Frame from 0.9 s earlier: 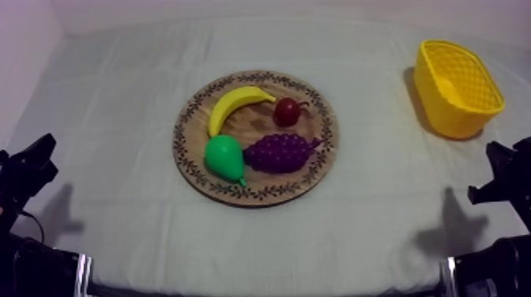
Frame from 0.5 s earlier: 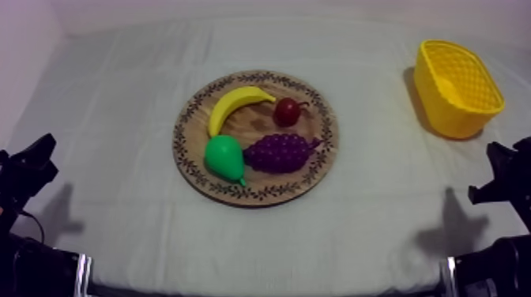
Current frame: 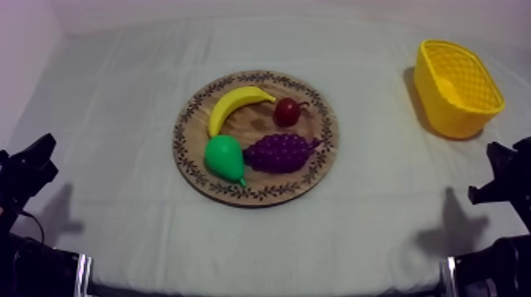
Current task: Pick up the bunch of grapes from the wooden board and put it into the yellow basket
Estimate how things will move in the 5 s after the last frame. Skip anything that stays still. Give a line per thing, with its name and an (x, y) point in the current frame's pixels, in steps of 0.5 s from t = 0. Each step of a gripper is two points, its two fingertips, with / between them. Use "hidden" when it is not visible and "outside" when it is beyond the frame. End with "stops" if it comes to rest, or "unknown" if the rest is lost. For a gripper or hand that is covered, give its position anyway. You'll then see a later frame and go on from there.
robot's right gripper: (496, 150)/(496, 150) (496, 150)/(496, 150) (500, 133)/(500, 133) (496, 50)/(496, 50) outside outside (306, 28)/(306, 28) (289, 68)/(290, 65) (284, 108)/(301, 52) (287, 143)/(299, 90) (291, 170)/(298, 121)

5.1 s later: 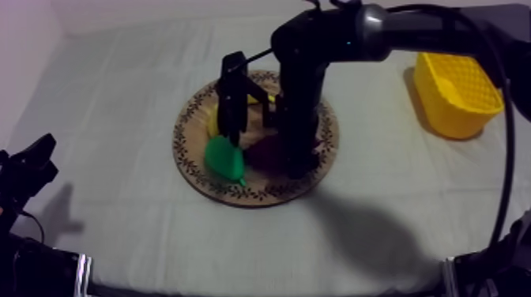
purple bunch of grapes: (280, 153) (280, 153) (287, 122) (347, 48) (436, 26) (480, 42) (469, 69) (455, 89) (453, 94) (450, 99) (450, 100)
robot's right gripper: (289, 171)/(296, 123) (280, 167)/(284, 135) (288, 138)/(295, 106) (343, 38)/(362, 11) (429, 5)/outside (469, 46)/(497, 45) (452, 68)/(478, 66) (439, 75)/(475, 73) (463, 60)/(503, 59) (487, 78)/(521, 74) (491, 120)/(517, 113)

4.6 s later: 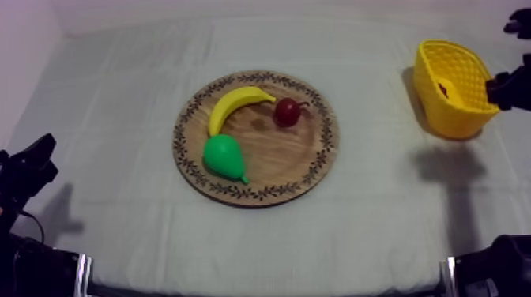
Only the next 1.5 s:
robot's right gripper: (490, 85)/(524, 80) (489, 132)/(513, 126) (497, 155)/(499, 155) (500, 150)/(500, 150)

